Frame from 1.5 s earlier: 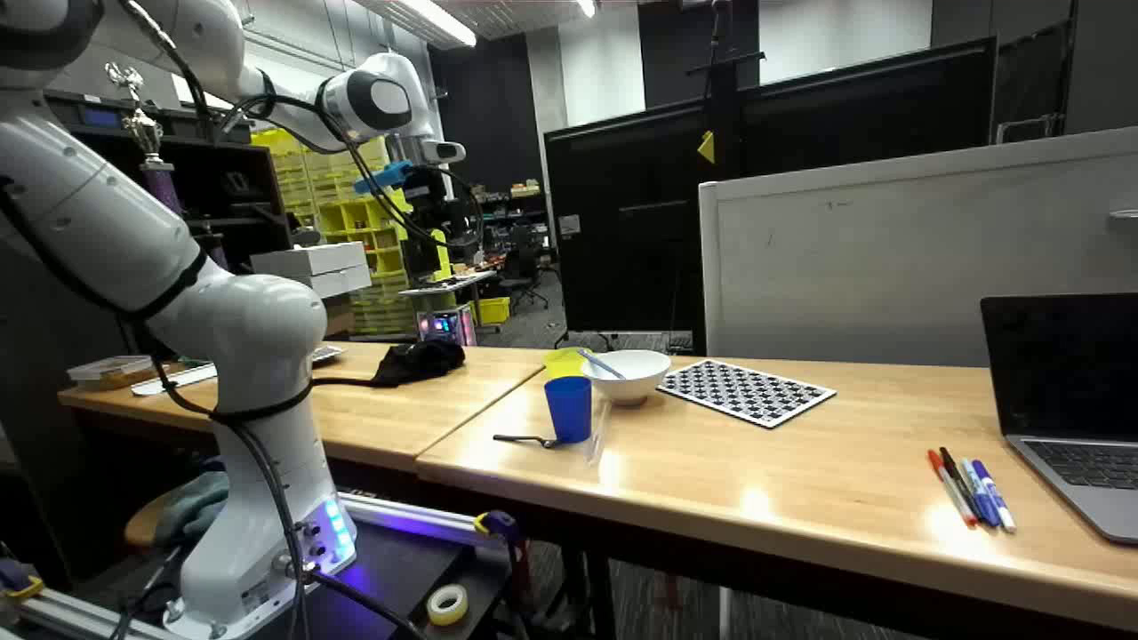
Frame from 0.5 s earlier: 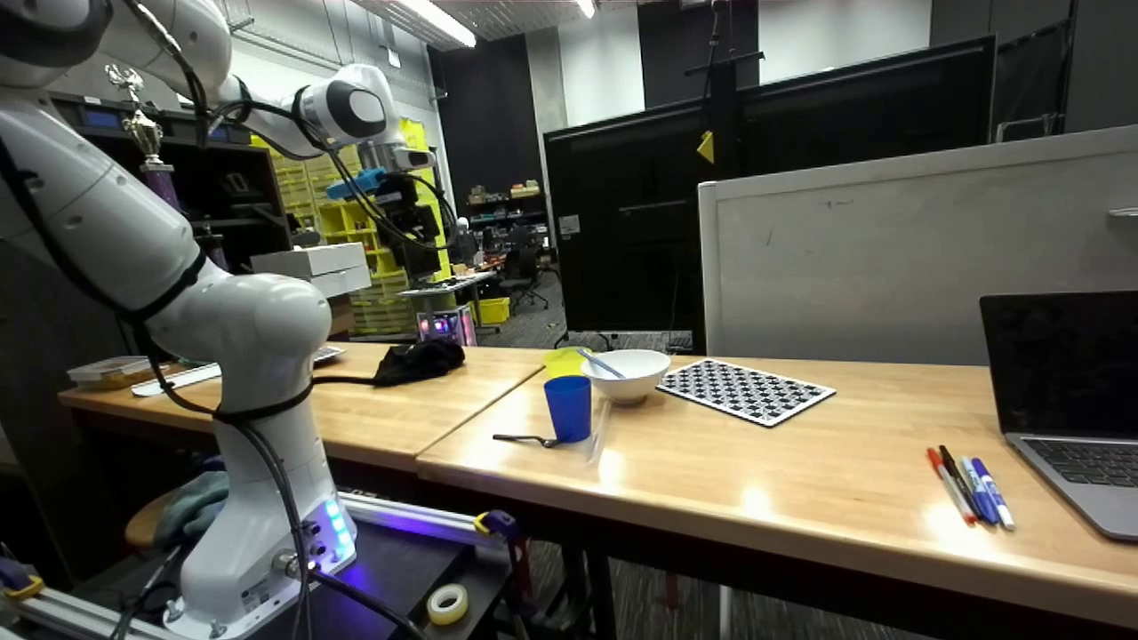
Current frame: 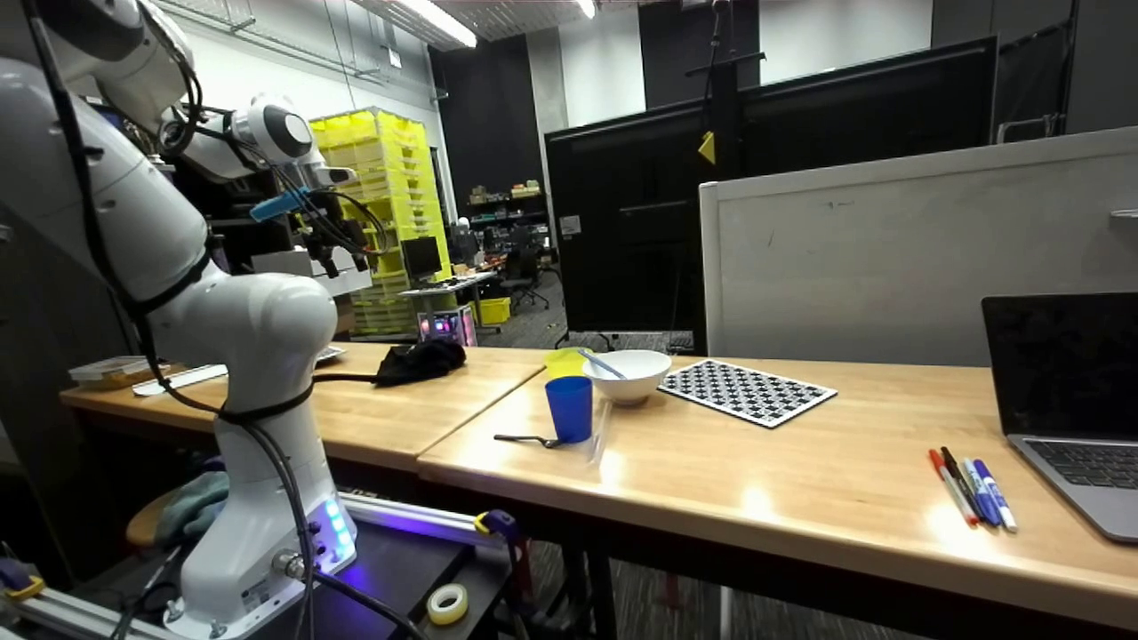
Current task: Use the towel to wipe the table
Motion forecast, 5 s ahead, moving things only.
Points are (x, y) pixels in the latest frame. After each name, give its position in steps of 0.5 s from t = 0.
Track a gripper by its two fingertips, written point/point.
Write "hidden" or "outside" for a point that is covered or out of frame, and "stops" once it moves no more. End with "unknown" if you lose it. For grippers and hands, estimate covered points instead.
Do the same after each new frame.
clear plastic container: (110, 368) (92, 369) (75, 369) (28, 341) hidden hidden hidden hidden hidden hidden hidden
brown book: (119, 379) (98, 381) (76, 383) (30, 356) hidden hidden hidden hidden hidden hidden hidden
gripper: (364, 271)/(338, 277) (393, 285)/(367, 288) (434, 284)/(408, 285) (424, 296)/(400, 292) (401, 318)/(380, 311) (412, 331)/(391, 327) (423, 346)/(402, 343) (430, 363)/(409, 362) (426, 366)/(415, 365) (423, 364)/(420, 363) (426, 364)/(424, 364)

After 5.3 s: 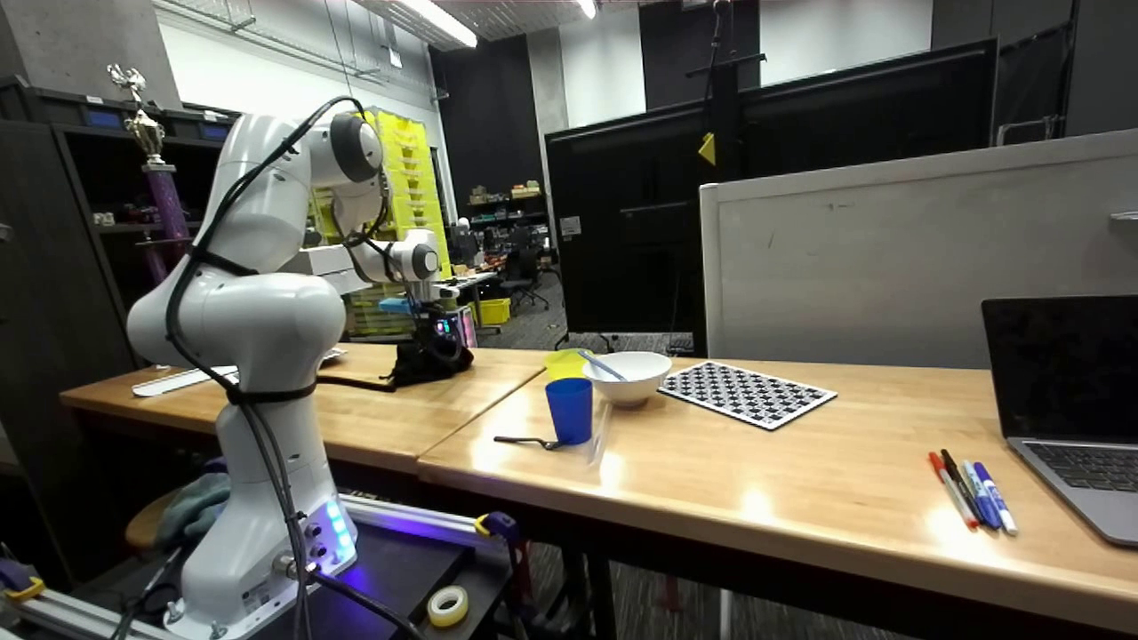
black towel: (430, 363) (439, 364) (449, 366) (461, 368) (472, 369) (482, 370) (482, 372) (477, 375) (467, 381) (456, 387) (447, 390)
gripper: (432, 365)/(429, 365) (442, 367)/(439, 367) (451, 369)/(448, 369) (462, 371)/(460, 371) (475, 374)/(473, 373) (484, 375)/(482, 374) (485, 376)/(483, 375) (477, 382)/(475, 381) (466, 389)/(464, 388) (455, 397)/(454, 395) (448, 401)/(446, 399)

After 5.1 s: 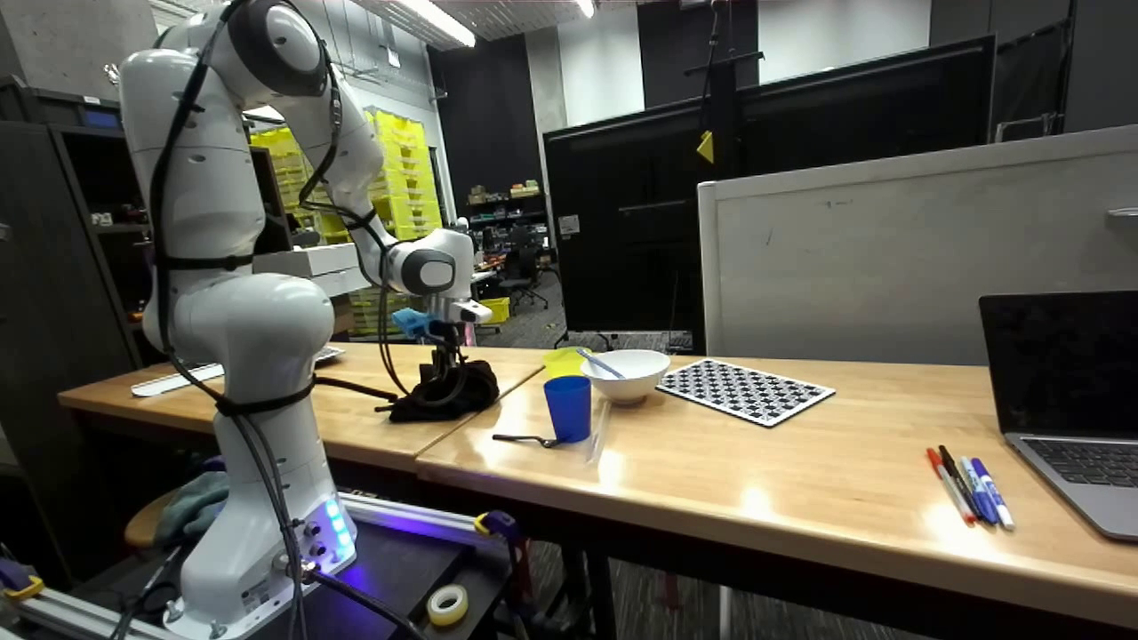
black towel: (445, 391) (419, 391) (389, 391) (362, 387) (338, 386) (319, 382) (309, 380) (302, 380) (290, 379) (278, 377) (270, 376)
gripper: (445, 401)/(443, 399) (419, 401)/(417, 398) (389, 399)/(387, 397) (362, 396)/(361, 395) (340, 394)/(338, 392) (321, 392)/(320, 390) (313, 389)/(312, 388) (304, 388)/(303, 387) (292, 388)/(290, 387) (277, 388)/(275, 387) (269, 387)/(267, 386)

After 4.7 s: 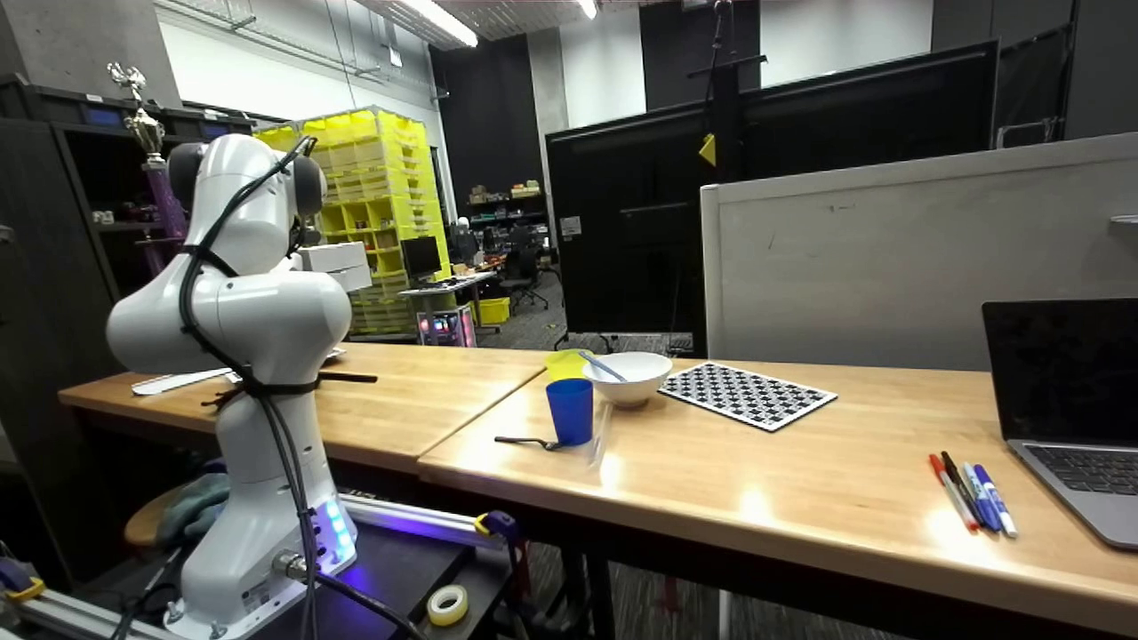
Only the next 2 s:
gripper: (271, 388)/(269, 387) (268, 386)/(266, 386) (269, 385)/(266, 384) (275, 377)/(264, 374) (282, 353)/(265, 349)

